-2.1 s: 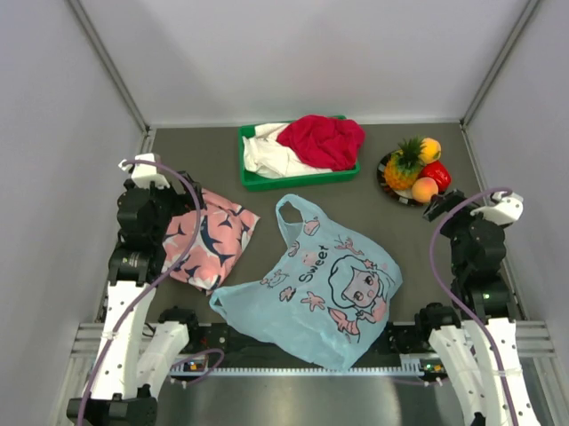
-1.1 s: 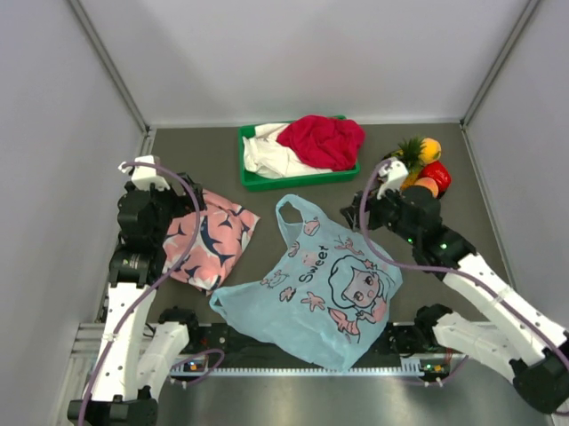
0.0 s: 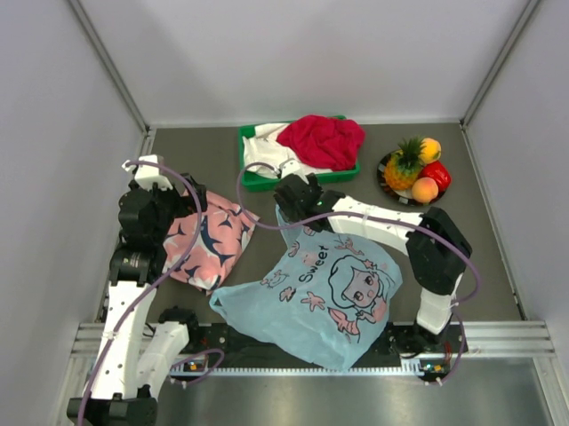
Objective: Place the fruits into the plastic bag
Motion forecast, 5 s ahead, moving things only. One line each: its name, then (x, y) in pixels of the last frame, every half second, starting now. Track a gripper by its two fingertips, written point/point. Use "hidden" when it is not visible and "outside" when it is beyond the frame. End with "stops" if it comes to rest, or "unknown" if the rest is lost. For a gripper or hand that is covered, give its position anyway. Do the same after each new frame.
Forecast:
light blue plastic bag: (320, 289) (321, 287) (317, 261) (308, 245) (301, 241) (300, 242) (291, 236) (285, 220) (298, 214) (313, 218) (315, 217)
robot's left gripper: (172, 189)/(204, 185) (173, 189)/(205, 185) (177, 189)/(209, 186) (214, 186)/(241, 197) (243, 178)/(261, 197) (264, 170)/(278, 182) (263, 160)/(263, 160) (271, 147)/(271, 147) (268, 149)/(268, 149) (269, 158)/(269, 158) (266, 156)/(266, 156)
robot's right gripper: (295, 211)/(315, 200) (312, 208)/(315, 206) (314, 178)/(314, 178) (300, 163)/(300, 163) (284, 154)/(284, 154) (280, 165)/(280, 165) (282, 169)/(298, 159) (311, 167)/(337, 160) (327, 177)/(355, 169) (305, 216)/(333, 206) (331, 229)/(363, 223)

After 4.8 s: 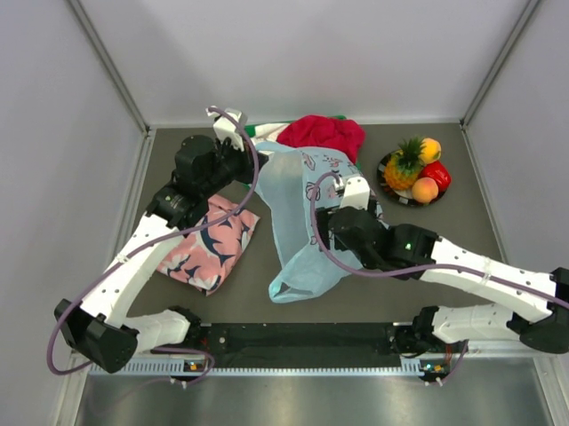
light blue plastic bag: (316, 217) (314, 217) (311, 216) (312, 201) (315, 201) (316, 205) (320, 205) (321, 204) (321, 203) (322, 199) (315, 198)
robot's left gripper: (267, 157)/(267, 157) (267, 157)/(267, 157) (267, 159)/(267, 159) (254, 171)/(254, 171) (299, 206)/(299, 206) (303, 192)/(303, 192) (302, 188)/(302, 188) (301, 188)/(301, 188) (301, 188)/(301, 188) (299, 189)/(299, 189) (282, 185)/(282, 185)
robot's right gripper: (320, 228)/(352, 221) (344, 237)/(375, 234) (343, 236)/(348, 236) (372, 201)/(372, 201) (356, 190)/(380, 191) (310, 234)/(333, 228) (285, 266)/(311, 257) (283, 276)/(310, 268) (294, 270)/(323, 263) (295, 257)/(308, 253) (305, 251)/(305, 251)

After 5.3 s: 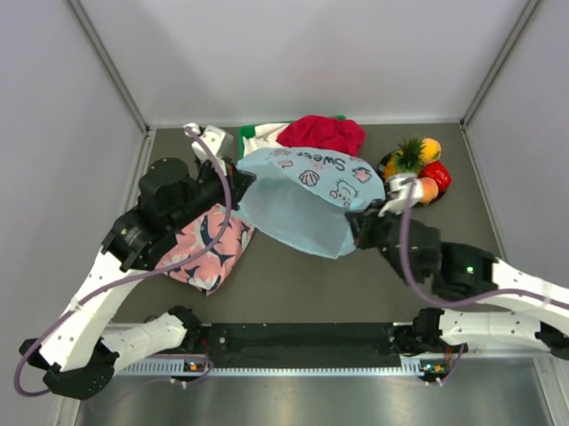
light blue plastic bag: (310, 199) (309, 205) (321, 210) (320, 208) (317, 200) (316, 202) (315, 208) stops
robot's left gripper: (255, 176)/(255, 176) (272, 173)/(272, 173) (269, 184)/(269, 184) (276, 174)/(276, 174) (275, 154)/(275, 154) (275, 158)/(275, 158) (274, 162)/(274, 162) stops
robot's right gripper: (346, 212)/(346, 212) (372, 179)/(373, 179) (363, 175)/(366, 175) (355, 176)/(386, 172) (371, 199)/(402, 195) (385, 172)/(419, 176) (425, 131)/(454, 146) (440, 128)/(462, 149) (436, 128)/(455, 150) (429, 136)/(448, 157) (421, 141)/(440, 161)

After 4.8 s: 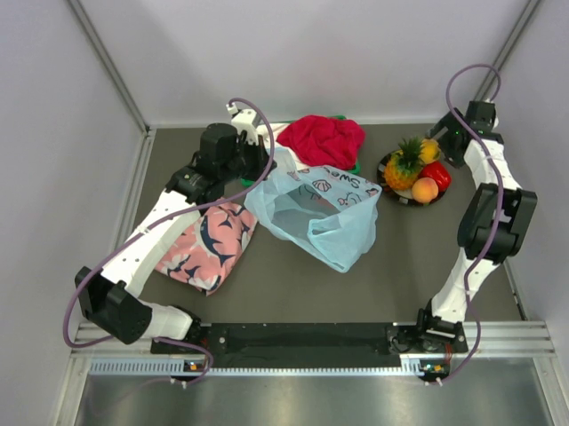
round yellow-orange fruit: (428, 150) (444, 155) (476, 153) (479, 151) (479, 150) hidden hidden hidden hidden hidden (453, 122)
robot's left gripper: (275, 164)/(275, 164) (275, 164)/(275, 164) (277, 165)/(277, 165) (279, 167)/(279, 167) (281, 170)/(281, 170) (285, 175)/(285, 175) (285, 175)/(285, 175) (285, 175)/(285, 175) (285, 175)/(285, 175) (284, 173)/(284, 173) (282, 171)/(282, 171)
robot's right gripper: (425, 138)/(443, 158) (422, 142)/(440, 161) (446, 121)/(468, 140) (464, 140)/(487, 158) (471, 144)/(490, 164) (475, 133)/(491, 154) (471, 139)/(483, 157) (470, 140)/(482, 158) (472, 142)/(484, 161) (475, 131)/(489, 151) (441, 118)/(458, 137)

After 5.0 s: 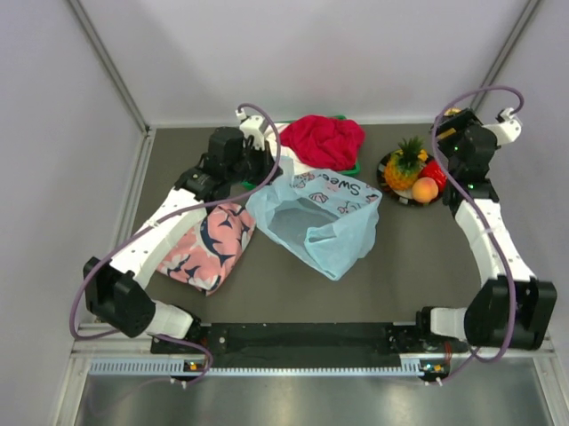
round yellow-orange fruit: (453, 122) (361, 145) (279, 197) (288, 198) hidden hidden hidden (312, 213) stops
robot's right gripper: (440, 118)/(458, 137) (351, 146)/(371, 150) (272, 206)/(293, 196) (292, 200)/(317, 195) (305, 200)/(331, 200) (308, 202)/(333, 205) (307, 214)/(331, 216) (298, 213)/(327, 214) (295, 202)/(324, 202) (301, 202)/(325, 195) (325, 190)/(350, 184)

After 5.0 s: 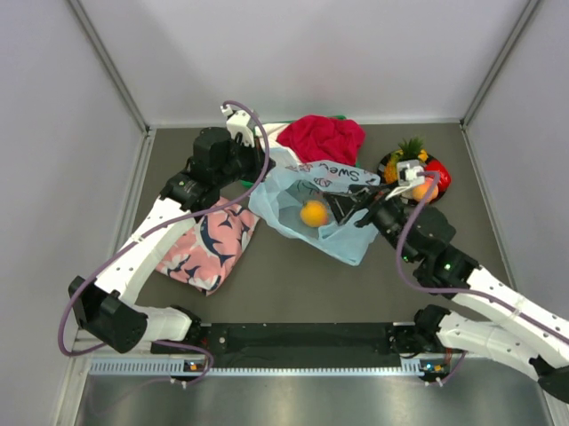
robot's right gripper: (326, 190)/(351, 184) (386, 159)/(423, 166) (408, 167)/(437, 181) (404, 166)/(433, 177) (406, 140)/(435, 149) (399, 141)/(428, 148) (399, 145)/(422, 150) (402, 146)/(413, 148) (404, 146)/(405, 146) (399, 145)/(401, 145) (401, 134)/(402, 135)

